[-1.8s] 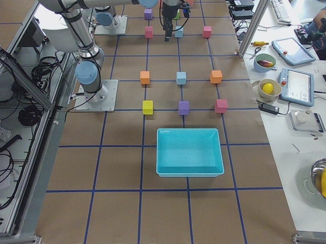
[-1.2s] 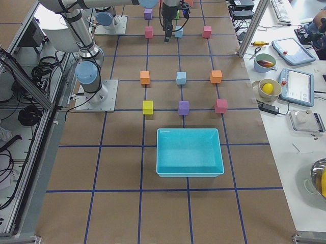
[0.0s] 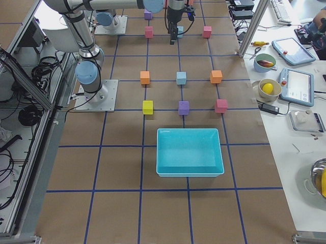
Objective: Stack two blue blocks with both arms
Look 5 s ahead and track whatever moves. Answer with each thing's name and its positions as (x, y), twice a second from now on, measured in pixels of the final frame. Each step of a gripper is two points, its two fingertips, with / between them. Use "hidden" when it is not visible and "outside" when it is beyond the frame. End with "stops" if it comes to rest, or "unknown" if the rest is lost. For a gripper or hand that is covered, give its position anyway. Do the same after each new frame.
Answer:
light blue block: (181, 78) (181, 78) (181, 78) (181, 78) (181, 78) (180, 74) (178, 70) (170, 58) (164, 50) stops
robot's left gripper: outside outside outside outside outside outside outside outside outside outside/(185, 2) (183, 10)/(185, 17)
robot's right gripper: (170, 34)/(172, 44) (174, 40)/(175, 50) (182, 51)/(184, 61) (184, 61)/(186, 71) (182, 70)/(183, 79) (181, 74)/(182, 82) (181, 71)/(181, 77) (170, 53)/(169, 59) (164, 48)/(164, 53) (164, 48)/(164, 53) (162, 51)/(162, 56)

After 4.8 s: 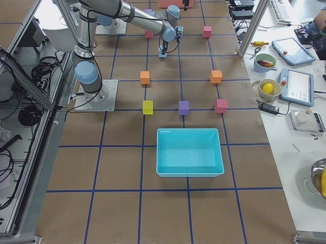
light blue block: (179, 32) (179, 32) (179, 32) (179, 32) (179, 31) (180, 31) (180, 30) (176, 32) (168, 39) (165, 41) (163, 43)
robot's left gripper: (184, 5)/(185, 11) (183, 17)/(184, 23) (181, 22)/(182, 28) (179, 25)/(179, 31) (177, 26)/(178, 33) (177, 28)/(177, 33) (179, 28)/(179, 31) (174, 29)/(175, 32) (166, 35)/(166, 38) (162, 39)/(162, 42) (160, 40)/(160, 44)
robot's right gripper: (163, 49)/(163, 54) (163, 51)/(162, 56) (163, 49)/(162, 54) (162, 50)/(161, 55) (166, 46)/(165, 54) (177, 36)/(175, 45) (175, 35)/(174, 45) (169, 34)/(170, 43) (170, 34)/(171, 44) (172, 34)/(173, 44) (173, 36)/(173, 46)

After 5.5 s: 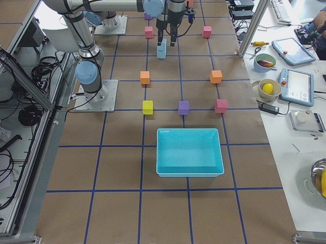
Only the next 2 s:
robot's left gripper: (159, 41)/(159, 45) (158, 41)/(159, 46) (162, 35)/(162, 42) (172, 13)/(172, 19) outside

